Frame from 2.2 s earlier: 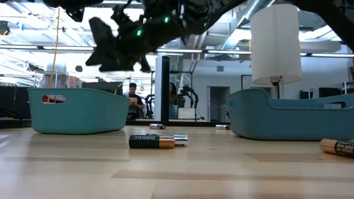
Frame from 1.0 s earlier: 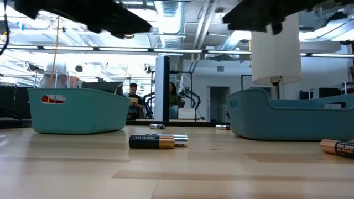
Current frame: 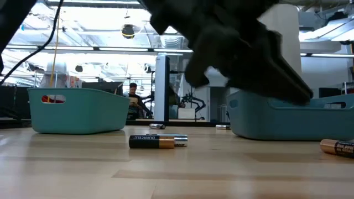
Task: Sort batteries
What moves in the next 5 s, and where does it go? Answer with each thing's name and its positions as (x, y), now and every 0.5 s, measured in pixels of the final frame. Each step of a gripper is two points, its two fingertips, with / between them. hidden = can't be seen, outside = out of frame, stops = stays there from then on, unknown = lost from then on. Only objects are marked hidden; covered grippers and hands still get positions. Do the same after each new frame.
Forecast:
black and copper Duracell battery: (342, 148) (342, 148) (342, 148) (342, 148) (342, 148) (343, 149) (343, 149) (342, 148) (348, 146) (342, 122) (329, 83)
robot's left gripper: (310, 91)/(307, 95) (353, 119)/(348, 128) outside/(347, 123) (353, 115)/(341, 127) outside/(343, 149) (340, 144)/(332, 152) (333, 146)/(329, 150) (331, 147)/(329, 150) (343, 140)/(342, 142) (335, 117)/(335, 118) (318, 71)/(319, 72)

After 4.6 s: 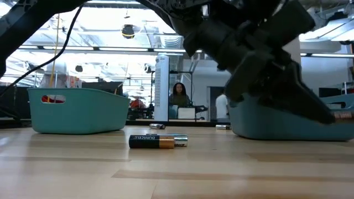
black and copper Duracell battery: (340, 117) (326, 75) hidden hidden hidden hidden hidden hidden hidden hidden hidden
robot's left gripper: (333, 109)/(332, 111) (310, 72)/(311, 72) (276, 85)/(277, 86) (249, 88)/(250, 90) (204, 50)/(204, 49) (152, 58)/(153, 57) (149, 46)/(151, 45) (150, 54)/(151, 54) (141, 56)/(142, 55) (129, 54)/(129, 52) (128, 51)/(128, 49)
robot's right gripper: outside outside outside outside outside outside (198, 25)/(205, 30) (172, 68)/(179, 71) (158, 100)/(165, 101) (155, 110)/(162, 110) (156, 116)/(164, 117)

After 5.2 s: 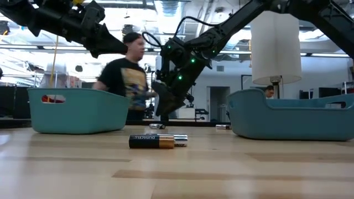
robot's left gripper: (128, 51)/(128, 49) (128, 51)/(128, 49) (131, 59)/(132, 57) (132, 57)/(132, 55) (131, 35)/(129, 33) (130, 25)/(126, 21) (101, 78)/(89, 76) (114, 113)/(95, 116) (114, 117)/(95, 118) (95, 135)/(67, 136) (137, 163)/(118, 169)
robot's right gripper: (156, 116)/(163, 116) (158, 118)/(165, 119) (170, 117)/(173, 116) (163, 94)/(165, 93) (180, 79)/(179, 82) (190, 83)/(184, 86) (181, 118)/(175, 114) (184, 129)/(178, 124) (184, 136)/(179, 130) (182, 142)/(178, 135) (181, 141)/(177, 135)

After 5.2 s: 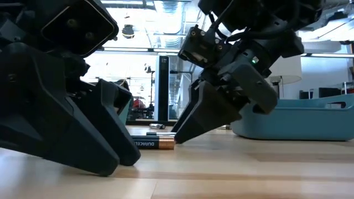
silver Energizer battery: (164, 138) (156, 138) (147, 138) (152, 119) (149, 84) (132, 49) (111, 56) hidden hidden hidden hidden
robot's left gripper: (138, 165)/(120, 171) (137, 167)/(120, 173) (137, 168)/(120, 174) (137, 168)/(119, 175) (137, 168)/(119, 175) (137, 167)/(120, 174) (136, 167)/(117, 175) (138, 167)/(119, 176) (135, 172)/(114, 179) (144, 160)/(125, 166) (169, 69)/(156, 64)
robot's right gripper: (178, 140)/(175, 135) (175, 138)/(174, 135) (163, 159)/(163, 155) (166, 135)/(165, 133) (161, 86)/(162, 85) (143, 50)/(145, 51) (115, 54)/(117, 55) (103, 67)/(109, 69) (119, 21)/(126, 25) (200, 4)/(200, 11) (230, 15)/(230, 21)

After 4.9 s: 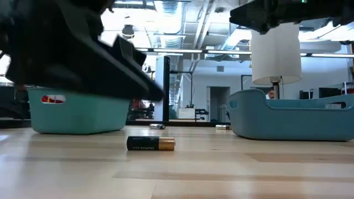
black and copper Duracell battery: (151, 144) (151, 144) (151, 144) (151, 144) (154, 141) (169, 127) (225, 75) (252, 75) hidden hidden hidden
robot's left gripper: (166, 89)/(151, 85) (169, 112)/(165, 114) (155, 132)/(144, 138) (152, 146)/(143, 153) (148, 153)/(146, 154) (169, 117)/(167, 118) (224, 68)/(225, 67) (249, 79)/(250, 78) (246, 80)/(251, 78) (197, 79)/(200, 78) (161, 102)/(165, 103)
robot's right gripper: (229, 15)/(229, 21) (230, 15)/(230, 21) (230, 15)/(230, 21) (230, 14)/(230, 20) (229, 15)/(229, 22) (229, 15)/(229, 21) outside/(233, 5) outside/(236, 1) outside/(235, 5) (235, 5)/(234, 11) (232, 20)/(232, 23)

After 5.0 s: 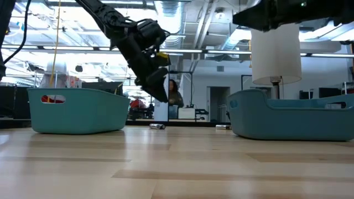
silver Energizer battery: (157, 126) (157, 126) (156, 126) (155, 126) (152, 126) (153, 126) (142, 127) (127, 127) (125, 127) (128, 127) (129, 127)
black and copper Duracell battery: (159, 127) (159, 127) (159, 127) (159, 127) (160, 127) (161, 127) (161, 127) (162, 127) (186, 100) (219, 63) hidden
robot's left gripper: (162, 102)/(166, 102) (155, 108)/(160, 108) (158, 120)/(164, 120) (157, 125)/(162, 126) (158, 125)/(160, 127) (162, 123)/(163, 126) (164, 129)/(164, 131) (163, 130)/(163, 131) (174, 119)/(174, 120) (223, 61)/(223, 60) (252, 72)/(252, 71)
robot's right gripper: (232, 19)/(232, 22) (231, 25)/(232, 28) (231, 25)/(232, 28) (231, 26)/(232, 29) (231, 28)/(232, 31) (231, 28)/(232, 31) (231, 30)/(232, 32) (231, 30)/(232, 32) (231, 28)/(232, 31) (231, 13)/(232, 17) outside

